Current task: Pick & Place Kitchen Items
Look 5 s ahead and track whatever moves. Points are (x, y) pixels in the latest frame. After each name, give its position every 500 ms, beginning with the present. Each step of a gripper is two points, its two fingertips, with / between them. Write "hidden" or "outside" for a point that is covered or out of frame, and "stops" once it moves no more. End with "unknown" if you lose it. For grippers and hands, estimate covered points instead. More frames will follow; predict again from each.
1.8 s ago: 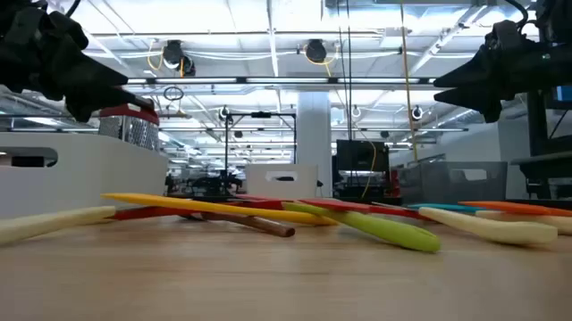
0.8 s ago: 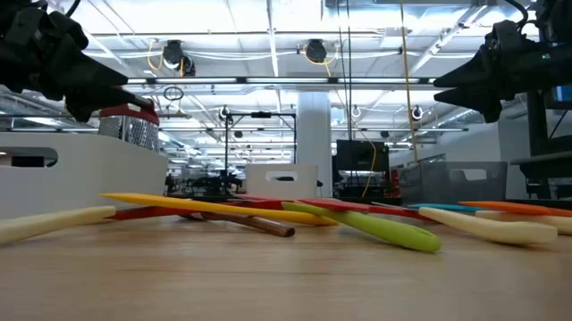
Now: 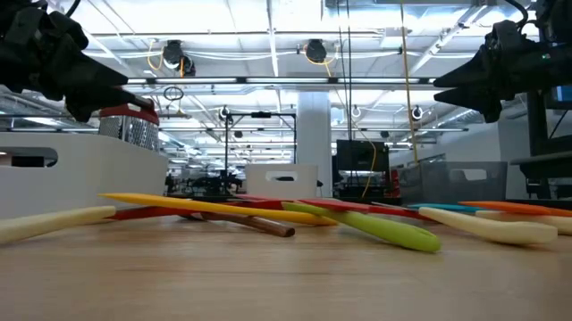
robot's right gripper: (434, 88)/(435, 100) (434, 88)/(435, 100) (434, 89)/(435, 101) (434, 92)/(437, 103) (432, 81)/(435, 94) (432, 68)/(435, 83) (431, 64)/(432, 80) (430, 63)/(428, 79) (415, 43)/(410, 58) (433, 97)/(421, 104) (479, 148)/(455, 151)

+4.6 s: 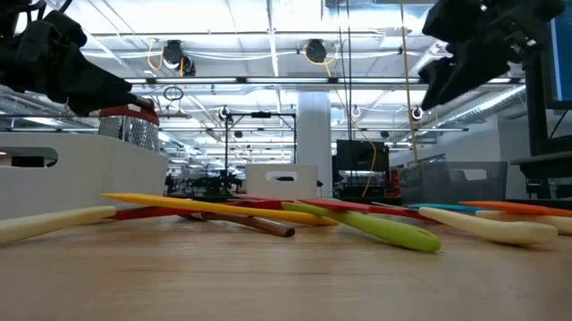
teal silicone spatula: (479, 210) (479, 210) (479, 210) (479, 210) (479, 210) (479, 210) (478, 203) (472, 163) (458, 88) (447, 43) (439, 42)
robot's right gripper: (441, 106)/(427, 112) (483, 158)/(459, 160) (493, 199)/(467, 196) (494, 214)/(467, 210) (494, 229)/(473, 224) (484, 227)/(476, 226) (476, 215)/(473, 215) (481, 183)/(478, 183) (433, 82)/(432, 85) outside outside

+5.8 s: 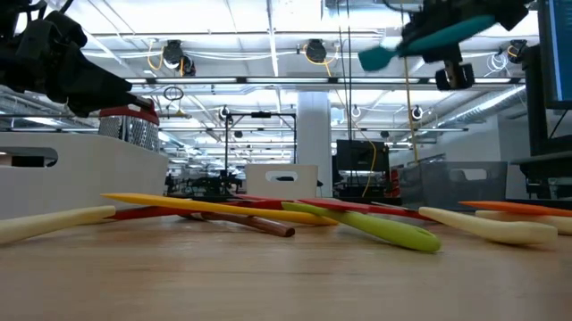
teal silicone spatula: (427, 42) (441, 98) (451, 129) (450, 144) (446, 154) (443, 162) (439, 170) stops
robot's right gripper: (399, 53)/(400, 56) (430, 118)/(433, 120) (438, 143)/(442, 145) (441, 153)/(445, 155) (436, 160)/(442, 163) (437, 163)/(450, 169) (436, 144)/(446, 151) (446, 107)/(446, 107) (446, 98)/(446, 98) (438, 41)/(438, 41) (464, 3)/(464, 3)

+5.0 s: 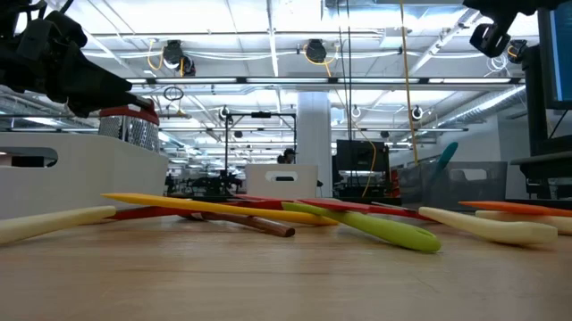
robot's right gripper: (464, 3)/(464, 3) outside (467, 20)/(467, 20) (561, 25)/(561, 25) outside outside outside outside outside outside outside

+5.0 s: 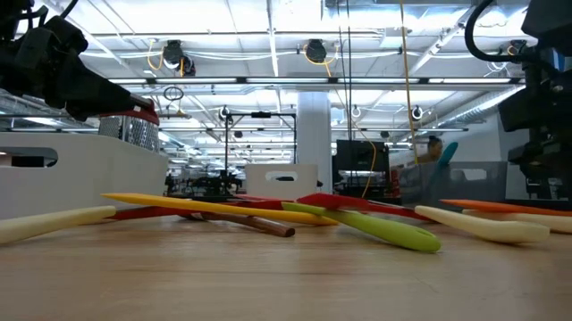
orange silicone spatula: (529, 210) (531, 210) (516, 165) (487, 75) (483, 186) (483, 207) (483, 207) (483, 207) (478, 207) (486, 195) (491, 136)
robot's right gripper: outside outside outside (529, 73)/(529, 73) (474, 91)/(473, 92) (505, 118)/(493, 129) (536, 184)/(499, 192) (530, 227)/(496, 223) (529, 248)/(519, 245) (527, 235)/(523, 234) (502, 141)/(500, 144)

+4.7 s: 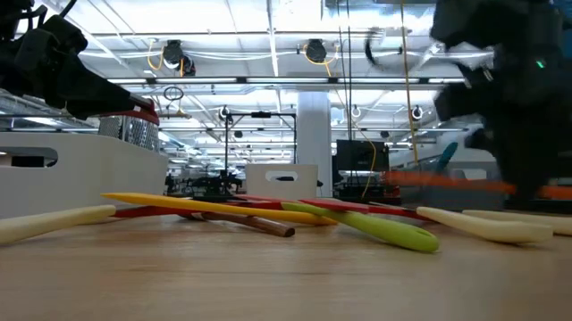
orange silicone spatula: (492, 186) (490, 103) (476, 61) (485, 73) (472, 94) (449, 114) (433, 130) (429, 147) (427, 170) stops
robot's right gripper: (522, 203)/(518, 203) (494, 108)/(494, 112) (467, 59)/(469, 64) (492, 82)/(496, 86) (442, 99)/(445, 102) (431, 121)/(435, 124) (426, 123)/(431, 126) (424, 132)/(430, 135) (419, 125)/(431, 131) (422, 95)/(428, 102) (411, 64)/(411, 65)

